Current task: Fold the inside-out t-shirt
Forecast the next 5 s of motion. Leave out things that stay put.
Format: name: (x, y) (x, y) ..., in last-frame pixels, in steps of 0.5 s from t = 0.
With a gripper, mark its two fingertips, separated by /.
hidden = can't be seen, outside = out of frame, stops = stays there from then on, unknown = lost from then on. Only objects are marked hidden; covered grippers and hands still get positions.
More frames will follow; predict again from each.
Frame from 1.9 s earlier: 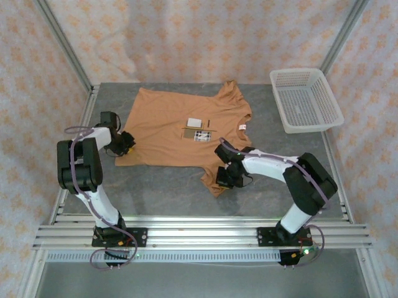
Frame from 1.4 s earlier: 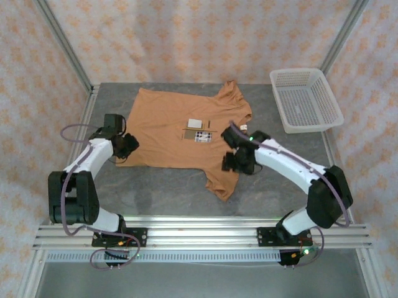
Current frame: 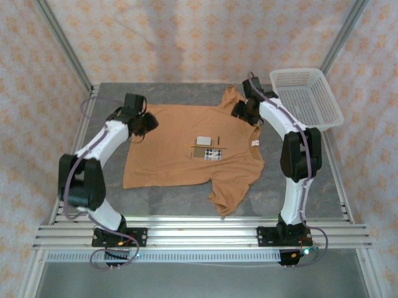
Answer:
orange t-shirt: (200, 149) (200, 149) (199, 148) (199, 147) (200, 138) (200, 133) stops
robot's left gripper: (149, 127)/(154, 124) (150, 119)/(154, 117) (136, 128)/(140, 125) (142, 154)/(147, 151) (145, 134)/(149, 131) (135, 135)/(141, 131) (126, 157)/(131, 152) (124, 165)/(131, 159) (129, 160)/(130, 160) (134, 156)/(134, 156) (134, 156)/(134, 155)
robot's right gripper: (236, 116)/(246, 121) (228, 97)/(234, 102) (218, 85)/(222, 92) (226, 114)/(237, 121) (236, 115)/(247, 121) (237, 106)/(248, 112) (229, 104)/(241, 110) (230, 105)/(242, 110) (235, 149)/(240, 150) (229, 194)/(232, 195) (222, 197)/(229, 199)

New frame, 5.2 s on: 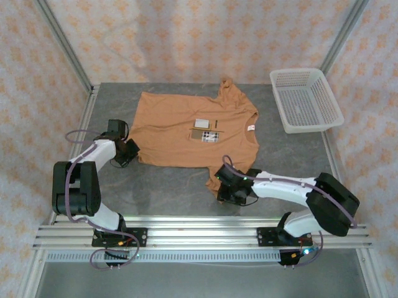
orange t-shirt: (200, 133) (198, 126) (198, 114) (202, 119) (206, 141) (206, 144) (206, 148) (205, 146) (203, 132) stops
robot's left gripper: (134, 155)/(134, 155) (133, 152)/(133, 152) (104, 90)/(104, 90) (65, 70)/(65, 70) (112, 72)/(113, 72) (130, 97)/(140, 91) (147, 122)/(157, 116) (143, 117)/(151, 110) (139, 112)/(148, 105) (134, 147)/(143, 141) (131, 176)/(139, 169)
robot's right gripper: (222, 198)/(229, 199) (226, 187)/(226, 187) (280, 87)/(280, 87) (356, 59)/(356, 59) (292, 38)/(292, 38) (238, 74)/(255, 76) (242, 111)/(259, 115) (243, 108)/(255, 116) (243, 103)/(251, 108) (244, 157)/(250, 158) (252, 182)/(260, 185)

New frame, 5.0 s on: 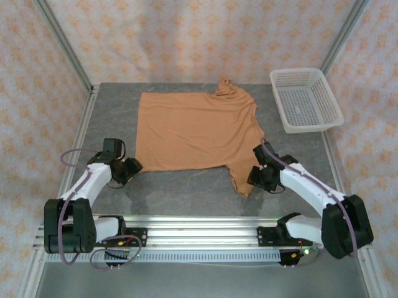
orange t-shirt: (203, 132) (203, 132) (201, 133) (201, 134) (200, 134) (199, 137) (198, 141) (196, 141) stops
robot's left gripper: (131, 176)/(139, 169) (133, 176)/(141, 169) (131, 169)/(132, 169) (125, 163)/(125, 163) (130, 168)/(130, 167) (119, 162)/(120, 162) (123, 166)/(124, 166) (127, 154)/(127, 154) (128, 150)/(128, 150) (126, 139)/(135, 134) (143, 149)/(150, 145)
robot's right gripper: (252, 182)/(260, 185) (244, 192)/(251, 196) (254, 182)/(254, 182) (264, 181)/(264, 181) (252, 190)/(252, 190) (263, 170)/(263, 170) (255, 157)/(255, 157) (244, 131)/(244, 131) (243, 119)/(243, 119) (236, 114)/(239, 115) (237, 127)/(241, 129)

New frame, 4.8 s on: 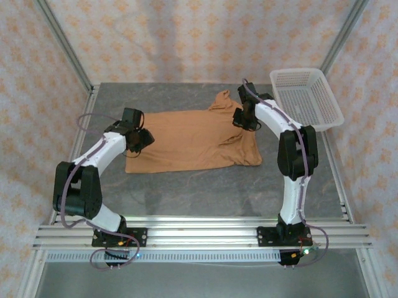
robot's left gripper: (143, 144)/(150, 140) (144, 149)/(150, 145) (144, 149)/(150, 145) (144, 148)/(150, 144) (145, 149)/(150, 145) (142, 150)/(147, 146) (142, 150)/(147, 147) (142, 150)/(147, 147) (143, 154)/(148, 151) (137, 161)/(141, 158) (133, 162)/(137, 158)
robot's right gripper: (238, 126)/(241, 127) (236, 129)/(242, 131) (236, 130)/(239, 131) (231, 127)/(231, 127) (220, 113)/(228, 117) (232, 127)/(237, 129) (231, 132)/(231, 132) (225, 121)/(225, 121) (231, 137)/(240, 139) (247, 157)/(255, 160) (252, 167)/(261, 171)

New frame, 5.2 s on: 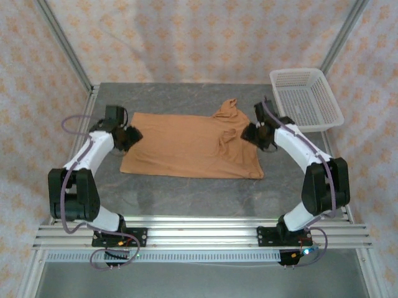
orange t-shirt: (194, 145) (194, 145) (194, 145) (194, 145) (194, 145) (194, 145) (194, 145) (194, 145) (194, 145) (194, 146) (192, 153)
robot's left gripper: (132, 144)/(139, 139) (137, 109)/(144, 105) (129, 113)/(138, 108) (134, 114)/(139, 111) (136, 111)/(136, 111) (137, 111)/(137, 111) (137, 108)/(137, 108) (138, 108)/(138, 108) (137, 110)/(137, 110) (135, 118)/(136, 118) (134, 133)/(134, 133)
robot's right gripper: (245, 138)/(254, 143) (233, 96)/(239, 101) (232, 97)/(232, 97) (230, 98)/(230, 98) (231, 88)/(231, 88) (233, 84)/(238, 88) (233, 98)/(237, 101) (234, 101)/(235, 101) (236, 92)/(236, 92) (240, 101)/(240, 101) (243, 134)/(243, 134)

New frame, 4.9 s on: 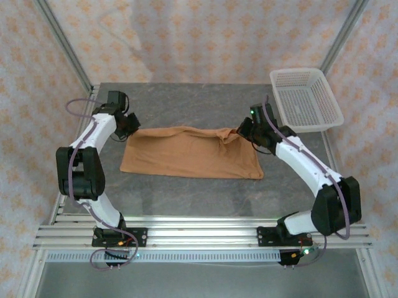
orange t-shirt: (192, 153) (191, 154) (190, 154) (190, 154) (192, 156) (193, 155) (195, 151) (196, 150) (195, 151) (200, 153) (203, 148)
robot's left gripper: (134, 130)/(134, 130) (132, 133)/(132, 133) (133, 111)/(133, 110) (125, 122)/(126, 122) (121, 144)/(129, 140) (146, 130)/(155, 125) (132, 139)/(140, 132) (133, 133)/(145, 126) (135, 141)/(146, 135) (147, 144)/(157, 138) (157, 141)/(167, 135)
robot's right gripper: (243, 129)/(243, 129) (246, 151)/(246, 151) (248, 140)/(248, 140) (252, 156)/(252, 156) (247, 165)/(254, 170) (236, 144)/(239, 146) (242, 134)/(245, 136) (246, 133)/(263, 140) (245, 144)/(250, 146) (255, 147)/(255, 147) (251, 138)/(251, 138)

